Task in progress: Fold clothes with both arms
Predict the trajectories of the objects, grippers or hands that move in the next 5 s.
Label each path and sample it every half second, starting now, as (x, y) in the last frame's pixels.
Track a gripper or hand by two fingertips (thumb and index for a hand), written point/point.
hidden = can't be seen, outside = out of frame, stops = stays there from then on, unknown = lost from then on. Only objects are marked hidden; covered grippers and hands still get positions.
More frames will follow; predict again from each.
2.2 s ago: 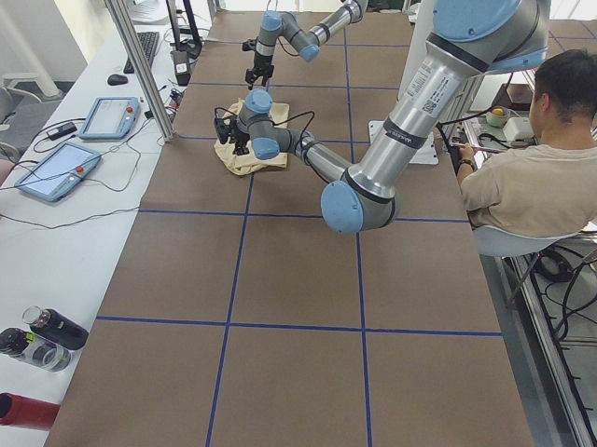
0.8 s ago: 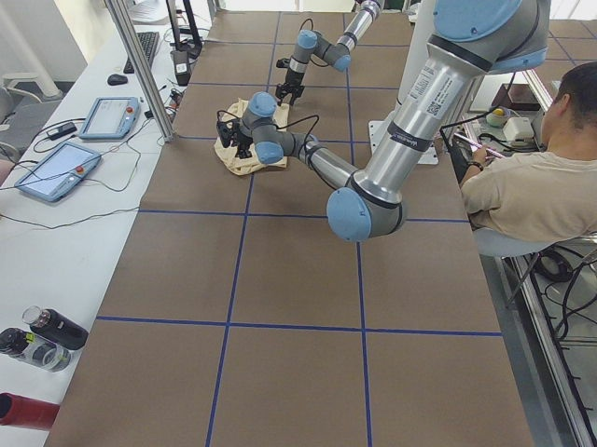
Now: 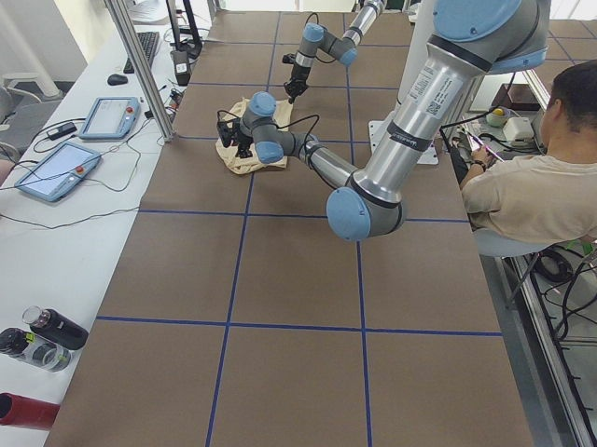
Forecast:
pale yellow shirt: (256, 135) (277, 129) (298, 123) (319, 117) (317, 121) (316, 124) (316, 124) (313, 125) (309, 127) (301, 133) (293, 138)
robot's left gripper: (238, 156)/(234, 146) (242, 148)/(239, 138) (266, 143)/(262, 132) (288, 151)/(283, 141) (305, 159)/(301, 150) (306, 162)/(302, 153) (304, 163)/(300, 154) (300, 161)/(299, 159) (278, 161)/(277, 160) (240, 152)/(240, 151) (233, 151)/(232, 143)
robot's right gripper: (291, 103)/(291, 103) (323, 96)/(323, 96) (361, 98)/(365, 96) (338, 84)/(353, 81) (312, 74)/(328, 72) (306, 76)/(322, 74) (305, 78)/(321, 76) (305, 78)/(321, 76) (305, 79)/(321, 76) (302, 81)/(317, 79) (303, 92)/(318, 91)

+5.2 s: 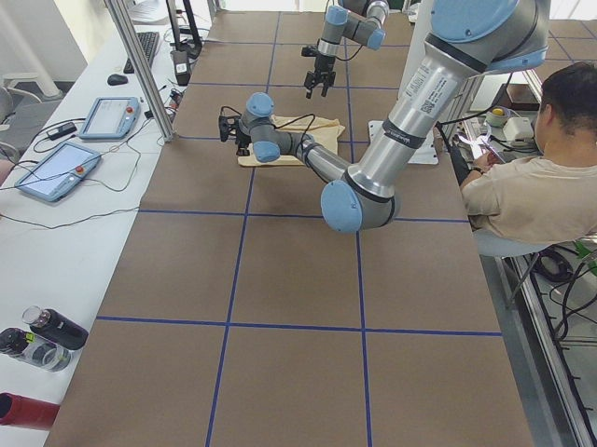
robot's right gripper: (309, 98)/(322, 96) (331, 113)/(334, 106) (340, 118)/(335, 110) (340, 121)/(335, 114) (338, 123)/(334, 117) (338, 123)/(333, 117) (336, 120)/(336, 120) (335, 116)/(335, 116) (342, 117)/(342, 117) (336, 114)/(335, 114) (333, 120)/(334, 109)

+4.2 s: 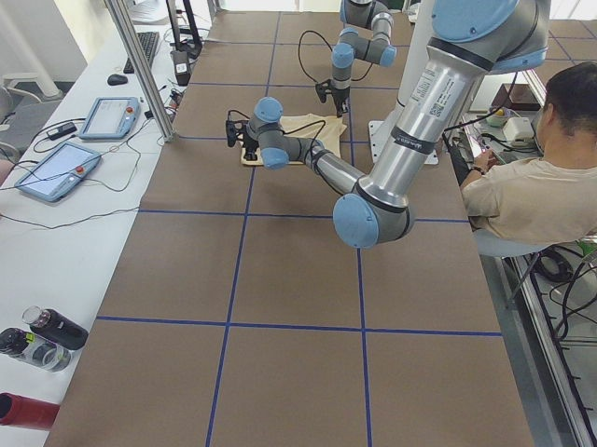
robot's right gripper: (339, 116)/(339, 116) (335, 117)/(333, 110) (328, 121)/(335, 114) (323, 119)/(333, 116) (327, 122)/(337, 119) stops

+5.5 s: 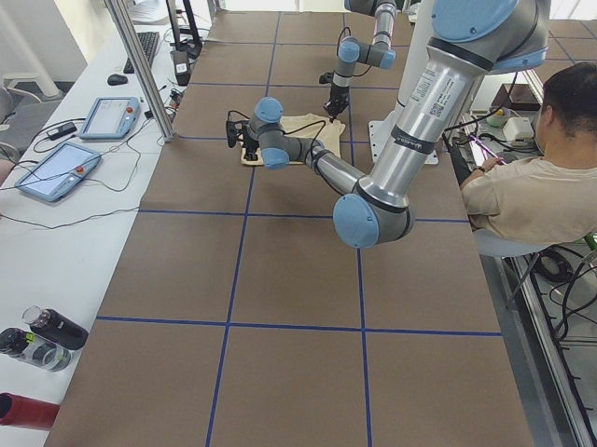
robot's left gripper: (246, 158)/(245, 148) (253, 155)/(251, 144) (302, 152)/(295, 137) (334, 157)/(324, 139) (340, 162)/(330, 146) (340, 164)/(331, 151) (338, 164)/(333, 156) (338, 159)/(337, 158) (346, 138)/(346, 138) (332, 128)/(332, 127) (304, 133)/(304, 132)
robot's right gripper: (332, 121)/(332, 121) (331, 119)/(331, 119) (332, 119)/(332, 119) (332, 119)/(333, 119) (332, 119)/(333, 119) (332, 119)/(333, 119) (332, 119)/(333, 119) (332, 119)/(333, 118) (335, 109)/(336, 109) (319, 102)/(320, 102) (297, 103)/(298, 103)

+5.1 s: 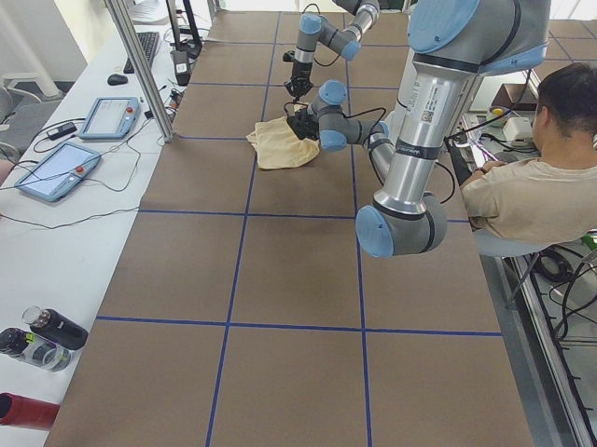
pale yellow shirt: (285, 141) (282, 141) (279, 142) (277, 142) (274, 142) stops
robot's left gripper: (300, 134)/(300, 134) (284, 142)/(284, 141) (270, 147)/(270, 147) (264, 154)/(263, 154) (258, 159)/(258, 158) (246, 162)/(242, 156) (240, 158)/(236, 151) (242, 150)/(240, 145) (241, 148)/(239, 143) (242, 152)/(239, 147) (239, 156)/(237, 151)
robot's right gripper: (295, 104)/(296, 104) (283, 111)/(284, 111) (273, 111)/(274, 111) (268, 116)/(269, 116) (260, 119)/(261, 119) (244, 117)/(251, 115) (236, 110)/(253, 105) (259, 121)/(270, 116) (267, 126)/(267, 126) (245, 126)/(245, 126) (230, 109)/(230, 109)

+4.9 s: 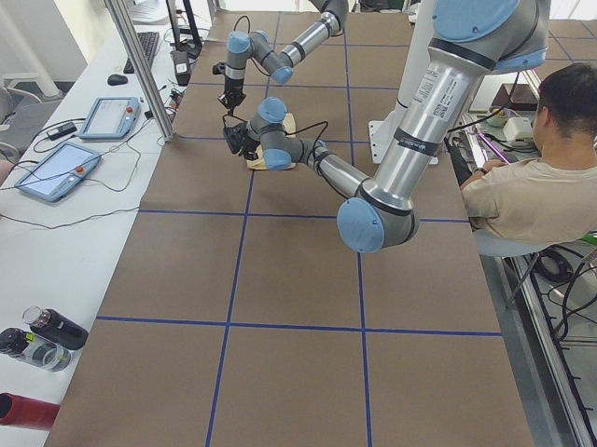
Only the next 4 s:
person's left hand: (504, 164)/(495, 160) outside outside outside outside (501, 161)/(493, 157) (500, 159)/(492, 155) (497, 156)/(490, 152) (495, 154)/(489, 149)
robot's left gripper: (240, 156)/(237, 150) (235, 172)/(234, 166) (226, 199)/(226, 199) (225, 246)/(226, 244) (223, 310)/(239, 283) (233, 328)/(246, 297) (235, 320)/(248, 289) (240, 305)/(252, 274) (237, 296)/(250, 266)
robot's right gripper: (231, 113)/(231, 113) (239, 83)/(239, 83) (254, 49)/(254, 49) (277, 25)/(277, 24) (294, 12)/(294, 5) (296, 6)/outside stops

